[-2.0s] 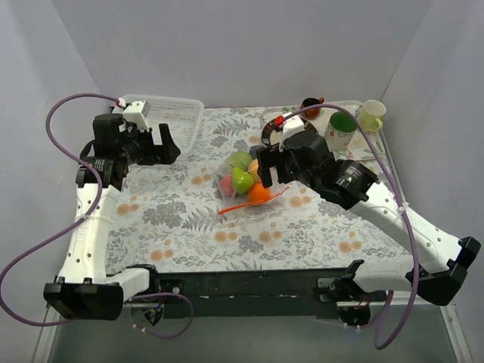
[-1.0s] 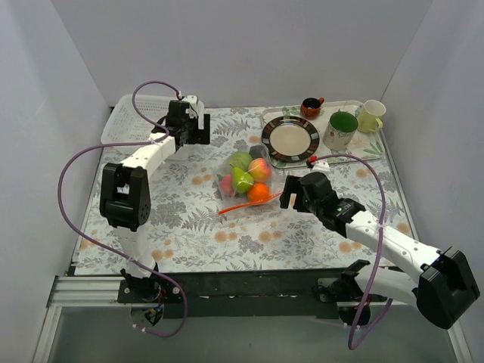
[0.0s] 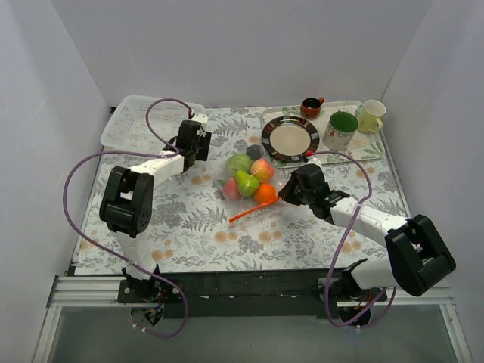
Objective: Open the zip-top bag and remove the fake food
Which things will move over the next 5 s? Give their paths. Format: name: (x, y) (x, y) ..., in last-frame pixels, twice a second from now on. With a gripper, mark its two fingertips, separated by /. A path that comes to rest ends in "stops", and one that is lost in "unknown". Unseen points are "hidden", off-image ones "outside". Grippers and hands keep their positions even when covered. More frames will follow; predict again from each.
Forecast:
clear zip-top bag of fake food: (249, 181) (265, 181) (295, 191) (291, 181) (305, 176) (311, 172) (311, 167) (307, 166) (291, 155) (289, 160) (287, 164)
white perforated plastic basket: (154, 126) (161, 136) (160, 136) (160, 136) (170, 142) (193, 167) (223, 202) (228, 206) (228, 206) (229, 206) (234, 206)
robot's left gripper: (188, 148)/(202, 151) (197, 168)/(204, 171) (191, 133)/(205, 136) (201, 144)/(217, 148) (209, 161)/(213, 163) (218, 204)/(221, 208) (224, 245)/(225, 258) (230, 221)/(233, 250) (134, 155)/(158, 172) (165, 180)/(179, 205) (181, 193)/(187, 220)
robot's right gripper: (280, 193)/(280, 193) (291, 174)/(291, 174) (300, 166)/(300, 166) (309, 160)/(309, 160) (324, 151)/(324, 151) (334, 147)/(334, 147) (331, 139)/(331, 139) (320, 135)/(320, 135) (303, 130)/(303, 130) (297, 131)/(297, 131) (298, 131)/(298, 131)

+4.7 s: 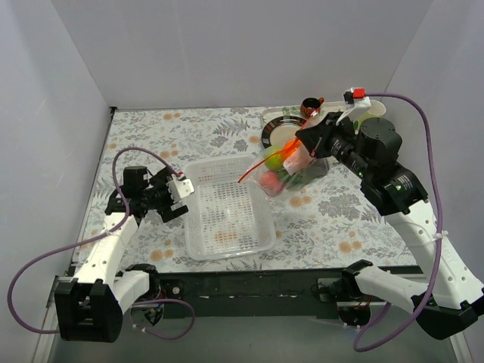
clear zip-top bag of fake food: (289, 163) (287, 165) (287, 179) (294, 190) (274, 172) (227, 154) (165, 167) (172, 174) (176, 178) (180, 185) (183, 192)
white perforated plastic basket: (229, 206) (237, 206) (243, 204) (254, 204) (260, 205) stops
robot's left gripper: (171, 183)/(182, 208) (190, 196)/(194, 223) (196, 191)/(201, 218) (209, 185)/(213, 211) (205, 177)/(213, 202) (124, 126)/(149, 126) (83, 122)/(105, 119) (136, 153)/(156, 172) (152, 167)/(170, 189) (171, 159)/(189, 180) (180, 166)/(187, 174)
robot's right gripper: (297, 131)/(297, 131) (297, 133)/(297, 133) (296, 157)/(296, 157) (302, 173)/(302, 173) (285, 154)/(285, 154) (229, 126)/(229, 126) (169, 141)/(169, 141) (170, 153)/(170, 153) (170, 152)/(170, 152) (178, 163)/(178, 163) (176, 163)/(176, 163)

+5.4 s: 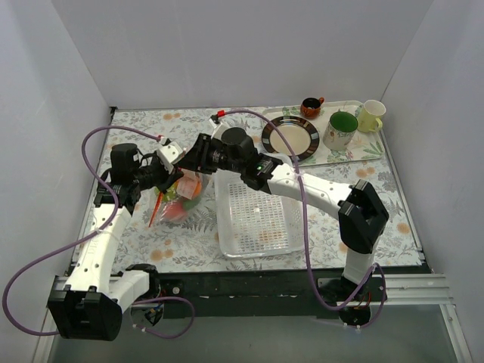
clear zip-top bag of fake food: (180, 195) (182, 209) (190, 217) (192, 226) (192, 226) (191, 227) (186, 225) (178, 221) stops
robot's left gripper: (183, 172)/(184, 173) (183, 180)/(187, 191) (187, 182)/(191, 197) (189, 192)/(192, 209) (189, 187)/(193, 204) (189, 183)/(193, 200) (190, 180)/(194, 204) (187, 186)/(192, 216) (186, 180)/(193, 205) (191, 198)/(192, 207) (192, 199)/(193, 203)
robot's right gripper: (175, 164)/(182, 165) (213, 181)/(224, 162) (221, 193)/(229, 171) (237, 218)/(242, 197) (234, 222)/(238, 202) (228, 228)/(227, 214) (216, 213)/(216, 211) (196, 196)/(196, 194) (194, 202)/(194, 200) stops

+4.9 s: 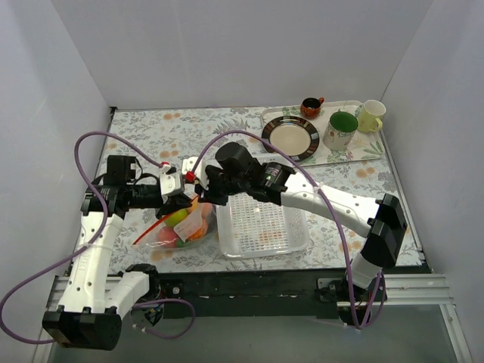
clear zip-top bag of fake food: (180, 223) (183, 218) (191, 216) (191, 216) (191, 216) (191, 216) (189, 213) (186, 204) (187, 211) (186, 210) (189, 215)
white perforated plastic basket: (260, 205) (260, 205) (260, 205) (260, 205) (260, 205) (260, 205) (261, 205) (267, 205) (268, 205) (269, 205) (274, 204)
robot's left gripper: (192, 201)/(193, 204) (187, 190)/(189, 196) (186, 190)/(188, 196) (185, 189)/(187, 196) (185, 166)/(192, 189) (211, 178)/(218, 201) (212, 188)/(213, 190) (210, 178)/(210, 180) (208, 186)/(208, 187) (204, 189)/(205, 195) (208, 172)/(213, 192)
robot's right gripper: (197, 201)/(197, 199) (218, 193)/(224, 161) (233, 200)/(237, 178) (229, 184)/(227, 179) (235, 185)/(233, 174) (239, 186)/(237, 165) (240, 184)/(239, 161) (232, 187)/(231, 162) (219, 194)/(215, 175) (211, 186)/(211, 186) (206, 192)/(206, 192)

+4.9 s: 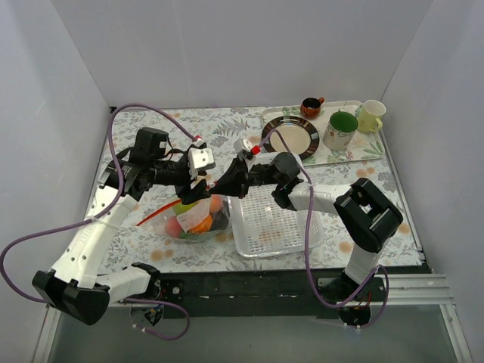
clear zip-top bag of fake food: (189, 214) (190, 216) (189, 215) (189, 215) (190, 213) (194, 200) (192, 191) (191, 177) (178, 190) (183, 202) (186, 202)
robot's left gripper: (207, 175)/(211, 195) (212, 177)/(214, 184) (209, 182)/(210, 188) (209, 182)/(210, 189) (208, 183)/(209, 186) (197, 179)/(198, 182) (171, 176)/(173, 179) (136, 177)/(138, 180) (131, 176)/(133, 178) (153, 200)/(155, 202) (160, 201)/(162, 203)
robot's right gripper: (207, 191)/(207, 191) (204, 191)/(204, 191) (202, 189)/(202, 189) (203, 190)/(203, 190) (203, 190)/(203, 190) (210, 173)/(210, 173) (211, 161)/(211, 161) (215, 153)/(215, 153) (209, 159)/(216, 143) (197, 203)/(202, 182) (198, 207)/(204, 198)

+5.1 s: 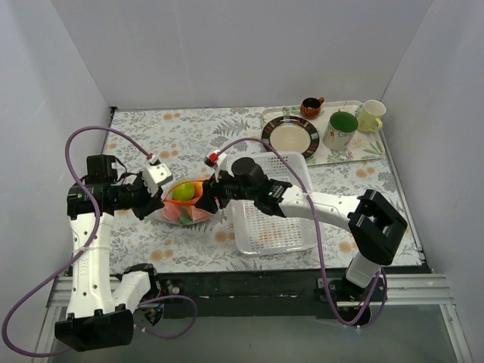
clear zip-top bag of fake food: (186, 202) (191, 201) (194, 202) (189, 206) (194, 215) (194, 216) (194, 216) (194, 223) (193, 226) (190, 224) (190, 223)
white perforated plastic basket: (275, 203) (275, 203) (275, 203) (276, 203) (287, 200) stops
robot's left gripper: (163, 202)/(164, 204) (168, 209)/(169, 212) (169, 210)/(178, 227) (160, 180)/(171, 192) (147, 174)/(157, 178) (174, 194)/(182, 198) (179, 198)/(182, 199) (157, 207)/(172, 215) (166, 213)/(176, 220) (179, 197)/(179, 197) (175, 192)/(175, 192)
robot's right gripper: (195, 205)/(203, 194) (197, 213)/(209, 196) (196, 204)/(213, 192) (174, 196)/(196, 183) (202, 228)/(222, 213) (203, 230)/(222, 214) (205, 230)/(222, 217) (207, 233)/(224, 219) (209, 234)/(225, 220) (201, 236)/(217, 221) (208, 233)/(223, 216)

